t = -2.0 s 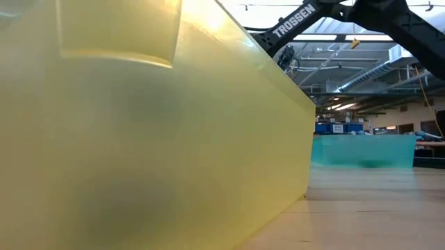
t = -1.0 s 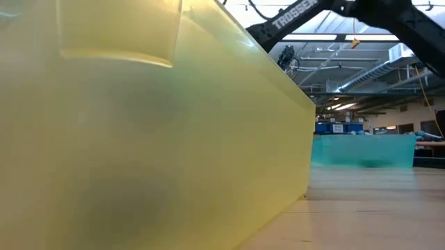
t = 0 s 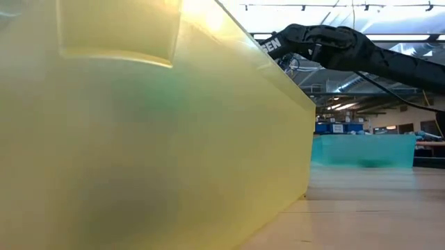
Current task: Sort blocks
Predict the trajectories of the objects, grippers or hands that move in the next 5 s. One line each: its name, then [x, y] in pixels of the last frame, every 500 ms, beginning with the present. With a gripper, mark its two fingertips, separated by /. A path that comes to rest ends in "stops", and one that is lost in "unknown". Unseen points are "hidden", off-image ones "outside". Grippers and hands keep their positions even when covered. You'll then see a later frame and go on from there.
robot's left gripper: outside outside outside [154, 2]/outside [160, 26]/[160, 22] [101, 65]/[101, 62] outside outside outside outside outside
robot's right gripper: [105, 89]/[119, 101] [105, 66]/[118, 79] [149, 73]/[154, 78] [260, 45]/[265, 50] [316, 51]/[320, 57] [318, 51]/[322, 57] [318, 52]/[321, 58] [314, 50]/[317, 56] [316, 45]/[318, 52] stops

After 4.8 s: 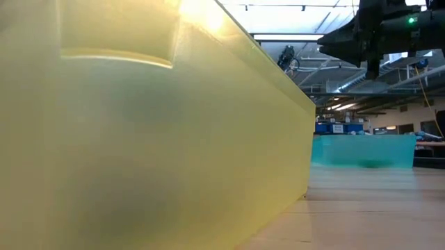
robot's left gripper: outside [59, 30]/[64, 24] [150, 66]/[155, 68] [132, 119]/[137, 121] [154, 136]/[165, 134] [170, 101]/[180, 95] [165, 70]/[174, 61] [164, 67]/[173, 57] [179, 95]/[189, 86] [202, 123]/[214, 118] [202, 141]/[214, 141]
robot's right gripper: [317, 42]/[319, 49] [316, 41]/[319, 48] [314, 27]/[315, 36] [315, 25]/[316, 34] [291, 56]/[293, 63] [251, 105]/[252, 107] [248, 152]/[245, 152] [248, 165]/[246, 164] [252, 128]/[252, 128] [311, 87]/[314, 86] [340, 114]/[355, 109]

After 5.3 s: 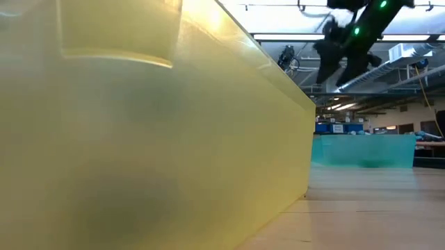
robot's left gripper: [200, 147]/[213, 148] [199, 158]/[212, 159] [203, 167]/[210, 167] [217, 137]/[222, 136] [209, 40]/[210, 35] [141, 90]/[140, 85] [158, 112]/[167, 102] [308, 9]/outside [342, 55]/[402, 9] [370, 58]/[441, 6] [384, 92]/outside
robot's right gripper: [318, 86]/[338, 87] [306, 58]/[320, 66] [300, 52]/[314, 62] [291, 34]/[303, 47] outside/[295, 20] outside outside/[394, 27] outside outside outside outside

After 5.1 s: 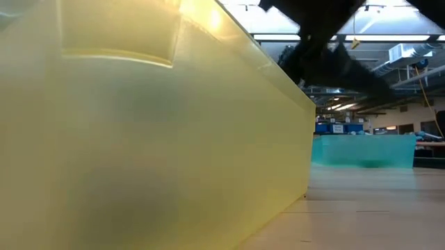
purple block: hidden hidden hidden [422, 185] [413, 183] [330, 100] [248, 17] hidden hidden hidden hidden
robot's left gripper: [386, 99]/outside [423, 167]/outside [401, 192]/outside [391, 216]/[437, 229] [404, 199]/[430, 204] [376, 60]/[396, 54] [183, 27]/[186, 21] [110, 99]/[108, 108] outside outside outside
robot's right gripper: outside outside outside/[442, 34] outside/[442, 34] outside/[444, 34] outside outside outside outside outside outside

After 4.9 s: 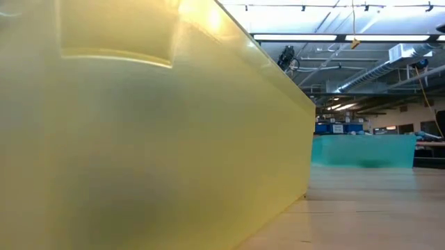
long green block: hidden hidden [376, 105] hidden hidden [334, 117] hidden hidden hidden hidden hidden
robot's left gripper: outside outside outside outside [141, 7]/[140, 3] [141, 52]/[140, 50] [136, 63]/[136, 63] [135, 78]/[135, 78] [134, 87]/[134, 87] [132, 83]/[132, 83] [132, 84]/[132, 84]
robot's right gripper: outside outside [377, 113]/[388, 118] [255, 83]/[262, 86] [280, 107]/[286, 108] [328, 120]/[336, 121] [313, 103]/[331, 108] [321, 91]/[321, 91] [338, 80]/[338, 80] [357, 55]/[357, 55] [364, 51]/[364, 51]

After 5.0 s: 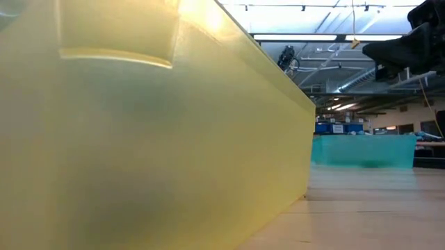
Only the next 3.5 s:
robot's left gripper: [132, 84]/[132, 84] [132, 97]/[132, 97] stops

